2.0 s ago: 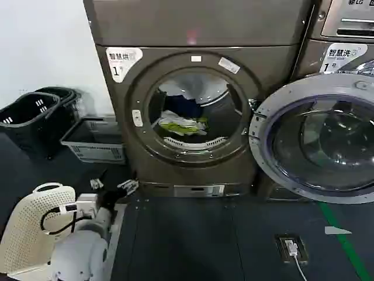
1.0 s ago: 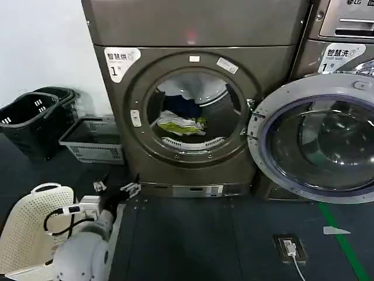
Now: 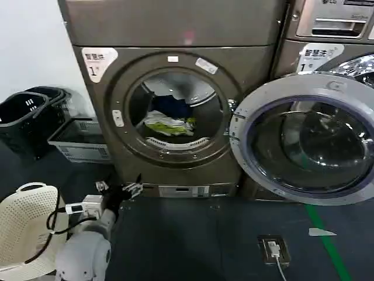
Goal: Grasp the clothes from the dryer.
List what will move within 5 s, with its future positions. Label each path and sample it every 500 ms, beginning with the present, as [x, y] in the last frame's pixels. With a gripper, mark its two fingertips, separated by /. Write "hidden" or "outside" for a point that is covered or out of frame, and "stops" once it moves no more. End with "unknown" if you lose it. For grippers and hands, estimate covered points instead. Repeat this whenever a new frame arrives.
white and lime-green garment: [168, 124] [160, 124] [156, 124] [152, 124] [150, 125] [150, 128] [149, 133] [148, 138] [147, 144] [145, 150] [142, 157]

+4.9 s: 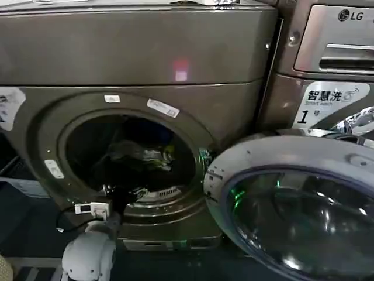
white and lime-green garment: [143, 156] [142, 163] [142, 170] [142, 177] [142, 177] [142, 177] [142, 177] [142, 177] [142, 177] [142, 177] [140, 175]
robot gripper: [117, 175]/[146, 178] [117, 175]/[146, 178] [116, 174]/[144, 176] [115, 172]/[142, 175] [118, 154]/[144, 158] [125, 153]/[149, 157] [126, 159]/[149, 162] [125, 165]/[148, 168] [125, 172]/[147, 174] [127, 174]/[145, 176] [132, 171]/[140, 172]

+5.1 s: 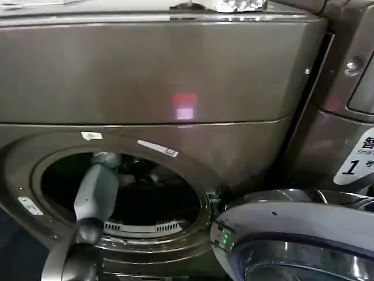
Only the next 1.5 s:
white and lime-green garment: [139, 175] [141, 161] [143, 162] [144, 163]
robot gripper: [133, 170]/[138, 172] [138, 154]/[142, 155] [140, 150]/[144, 151] [141, 148]/[145, 149]

